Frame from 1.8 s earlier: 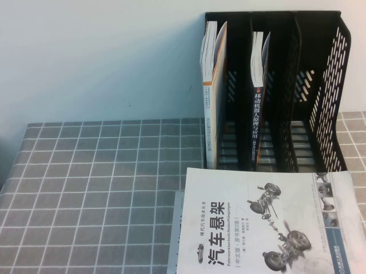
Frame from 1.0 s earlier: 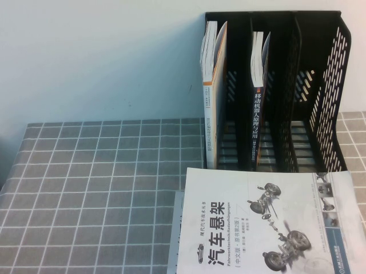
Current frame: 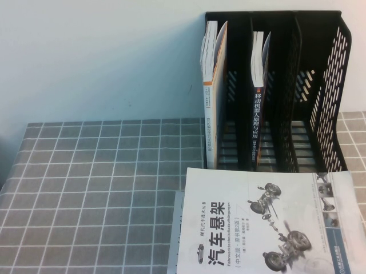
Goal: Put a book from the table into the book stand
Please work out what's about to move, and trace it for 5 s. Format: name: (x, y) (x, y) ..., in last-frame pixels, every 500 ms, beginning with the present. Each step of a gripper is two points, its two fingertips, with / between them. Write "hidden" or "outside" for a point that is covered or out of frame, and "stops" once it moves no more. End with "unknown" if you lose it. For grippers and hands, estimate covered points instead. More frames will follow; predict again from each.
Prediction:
white car suspension book: (269, 226) (269, 226) (269, 226) (253, 221) (246, 221) (242, 219) (234, 218) (225, 213) (221, 178) (244, 109) (264, 97)
left gripper: outside outside (137, 217)/(133, 220) (149, 200)/(144, 205) (157, 199)/(136, 224) (167, 199)/(154, 225) (165, 208)/(156, 223) (161, 208)/(155, 214) (164, 159)/(159, 163) (205, 81)/(200, 84) (238, 63)/(231, 65)
right gripper: outside outside (361, 236)/(363, 242) (341, 227)/(342, 233) (334, 228)/(335, 234) (329, 226)/(330, 232) (320, 224)/(321, 231) (322, 217)/(323, 223) (361, 191)/(363, 197) outside outside

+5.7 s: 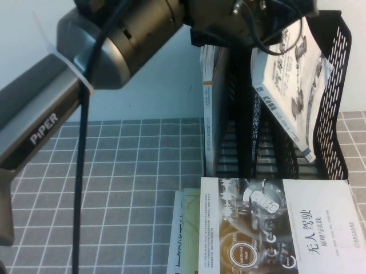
white car suspension book: (292, 82) (299, 84) (301, 90) (301, 93) (309, 99) stops
left gripper: (283, 38)/(276, 39) (294, 46)/(287, 47) (303, 55)/(295, 56) (307, 62)/(292, 62) (315, 20)/(283, 17) (255, 84)/(239, 52) (196, 149)/(195, 86) (178, 199)/(178, 132) (154, 194)/(159, 127) (38, 228)/(31, 182) outside

